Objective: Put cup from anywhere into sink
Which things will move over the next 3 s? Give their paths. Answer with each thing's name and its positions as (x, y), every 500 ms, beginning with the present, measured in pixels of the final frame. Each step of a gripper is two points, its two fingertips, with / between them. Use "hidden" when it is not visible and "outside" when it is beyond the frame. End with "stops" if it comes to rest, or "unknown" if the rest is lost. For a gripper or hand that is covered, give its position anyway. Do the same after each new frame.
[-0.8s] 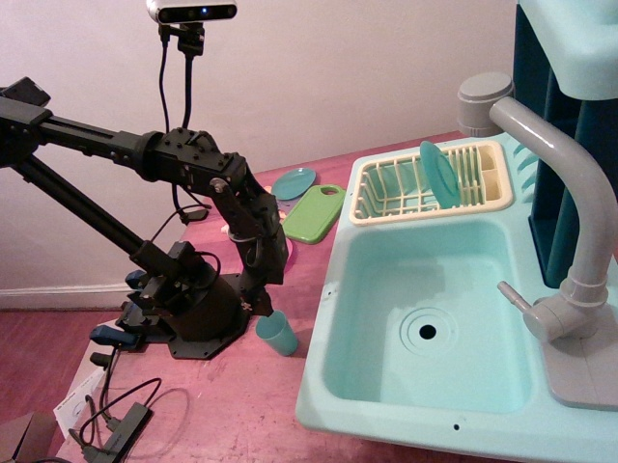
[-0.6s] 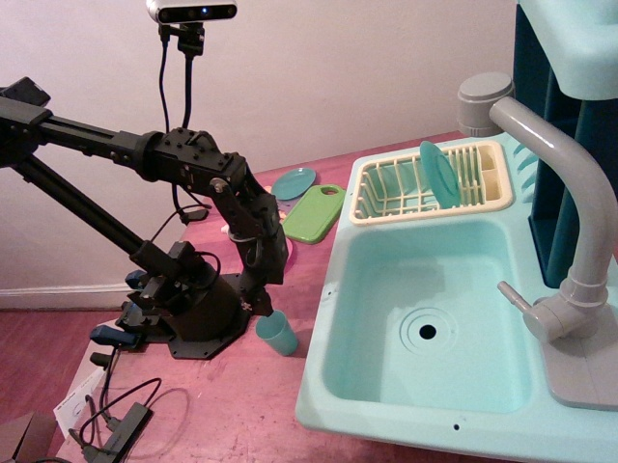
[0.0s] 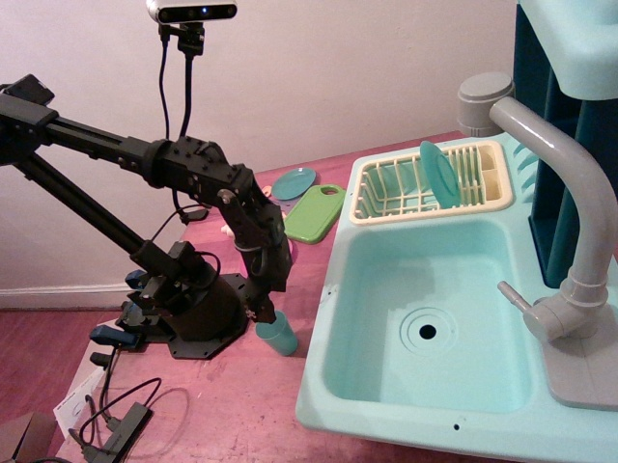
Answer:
teal plastic cup: (277, 333) (277, 333) (273, 335) (275, 335) (281, 330) (272, 302) (290, 248)
black robot gripper: (270, 322)/(265, 307) (270, 334)/(265, 317) (264, 338)/(262, 323) (271, 334)/(268, 323) (283, 327)/(278, 319) (275, 298)/(270, 291) (292, 241)/(287, 235)

